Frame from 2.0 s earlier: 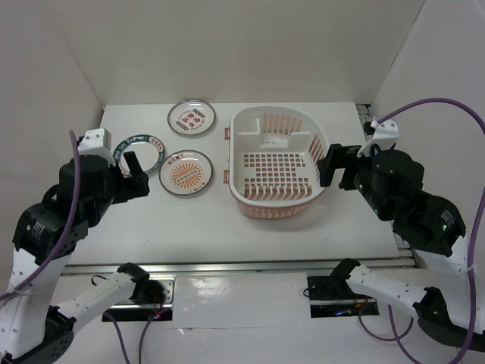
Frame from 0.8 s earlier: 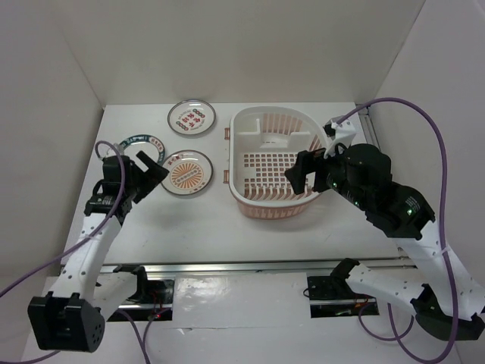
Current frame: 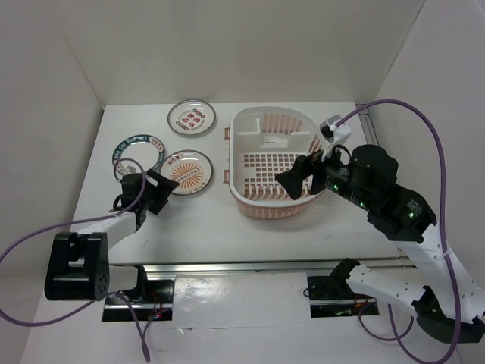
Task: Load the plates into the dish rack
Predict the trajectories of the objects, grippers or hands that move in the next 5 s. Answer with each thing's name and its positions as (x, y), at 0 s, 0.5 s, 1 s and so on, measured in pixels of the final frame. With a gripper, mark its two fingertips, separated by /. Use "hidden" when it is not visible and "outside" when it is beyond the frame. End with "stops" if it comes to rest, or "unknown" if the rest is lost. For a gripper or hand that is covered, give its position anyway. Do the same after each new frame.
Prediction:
orange sunburst plate: (186, 172) (186, 172) (193, 170) (191, 162) (187, 152) (202, 163) (216, 175) (220, 174) (232, 146) (272, 138) hidden
robot's left gripper: (166, 199)/(177, 183) (173, 193)/(179, 184) (178, 187)/(178, 187) (181, 186)/(181, 186) (165, 164)/(166, 163) (173, 173)/(173, 173) (185, 182)/(186, 182) (188, 180)/(188, 180) (179, 174)/(192, 175) (166, 180)/(184, 176) (162, 188)/(182, 183)
robot's right gripper: (276, 175)/(302, 161) (273, 174)/(298, 160) (273, 175)/(297, 161) (272, 174)/(297, 160) (264, 176)/(288, 163) (249, 171)/(271, 155) (247, 169)/(265, 155) (245, 167)/(246, 167) (258, 145)/(259, 144) (298, 138)/(299, 138) (288, 153)/(289, 153)

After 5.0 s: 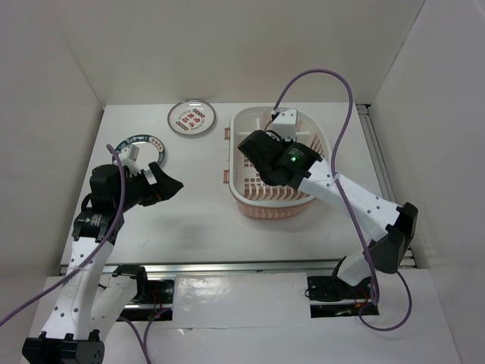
robot's right gripper: (288, 153)/(289, 153) (285, 156)/(286, 156) (282, 164)/(283, 165) (281, 168)/(282, 168) (280, 170)/(281, 170) (279, 172)/(280, 172) (278, 172)/(279, 172) (276, 173)/(277, 173) (274, 177)/(275, 177) (269, 183)/(274, 183) (265, 187)/(276, 187)

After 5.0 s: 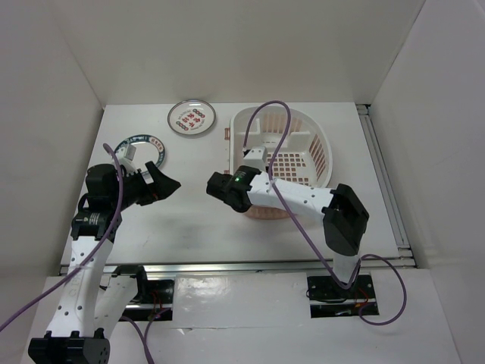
green-rimmed plate: (139, 155) (139, 155) (139, 155) (139, 155) (139, 155) (139, 155) (139, 155) (140, 154) (143, 151) (144, 151) (144, 134)
robot's left gripper: (160, 188)/(179, 183) (160, 188)/(179, 183) (154, 191)/(174, 182) (148, 206)/(159, 186) (146, 202)/(150, 181) (140, 184)/(142, 164) (139, 180)/(140, 165) (139, 177)/(140, 169) (139, 172)/(139, 169) (137, 168)/(137, 166) (131, 155)/(132, 153)
robot's right gripper: (264, 187)/(276, 187) (257, 182)/(275, 183) (240, 156)/(270, 155) (235, 173)/(268, 159) (223, 189)/(251, 168) (228, 195)/(255, 172) (226, 197)/(252, 174) (226, 199)/(251, 176) (226, 199)/(251, 176) (226, 197)/(251, 173) (221, 156)/(247, 138)

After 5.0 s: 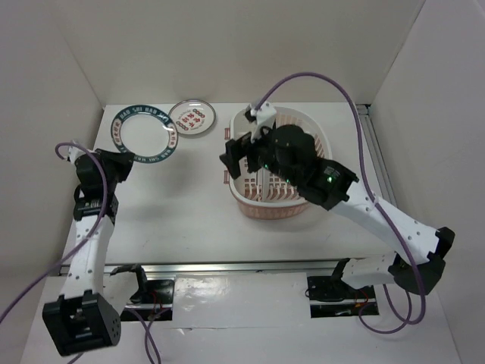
green-rimmed plate: (144, 133) (188, 146) (199, 153) (209, 133) (285, 121) hidden hidden (283, 171) (280, 174) stops
robot's left gripper: (131, 155)/(132, 153) (163, 163)/(164, 162) (171, 163)/(171, 163) (166, 163)/(174, 160) (161, 173)/(177, 169) (158, 178)/(175, 172) stops
robot's right gripper: (221, 155)/(247, 138) (227, 121)/(246, 108) (216, 143)/(226, 135) (229, 129)/(230, 128) (307, 122)/(309, 122) (310, 144)/(311, 144) (302, 159)/(303, 159) (300, 164)/(301, 164) (297, 170)/(298, 170) (294, 173)/(295, 173) (293, 173)/(295, 173)

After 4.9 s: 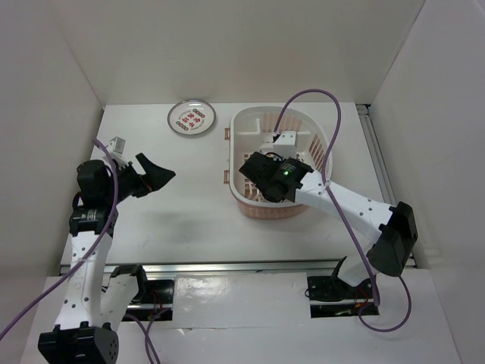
robot's left gripper: (156, 178)/(174, 172) (156, 178)/(173, 172) (156, 178)/(173, 172) (155, 178)/(172, 172) (155, 178)/(172, 172) (156, 178)/(172, 172) (156, 178)/(173, 172) (156, 178)/(173, 172) (156, 178)/(173, 172) (167, 186)/(178, 173) (174, 176)/(182, 158)
robot's right gripper: (293, 173)/(294, 173) (293, 174)/(295, 174) (291, 177)/(293, 177) (291, 178)/(293, 178) (289, 179)/(291, 179) (286, 180)/(293, 181) (284, 181)/(293, 182) (281, 177)/(294, 178) (270, 168)/(292, 167) (252, 158)/(284, 150) (246, 163)/(275, 147)

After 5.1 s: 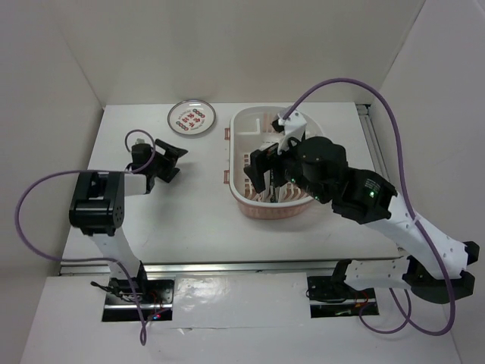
plate with red characters: (192, 117) (192, 117) (192, 117) (193, 117) (189, 123) (179, 118) (200, 154) (209, 167) (212, 165) (214, 161) (245, 131)
robot's left gripper: (177, 168)/(185, 151) (182, 139)/(187, 123) (182, 137)/(184, 129) (183, 133)/(183, 132) (177, 143)/(178, 142) (157, 131)/(158, 130) (171, 165)/(172, 165) (178, 172)/(179, 173) (182, 171)/(183, 172) (183, 167)/(184, 168) (176, 169)/(190, 173)
robot's right gripper: (245, 168)/(274, 151) (243, 182)/(270, 163) (239, 181)/(266, 162) (240, 183)/(266, 163) (243, 180)/(270, 161) (220, 168)/(245, 145) (240, 129)/(266, 110) (240, 137)/(259, 119) (236, 147)/(253, 126) (236, 156)/(236, 155) (267, 136)/(269, 135)

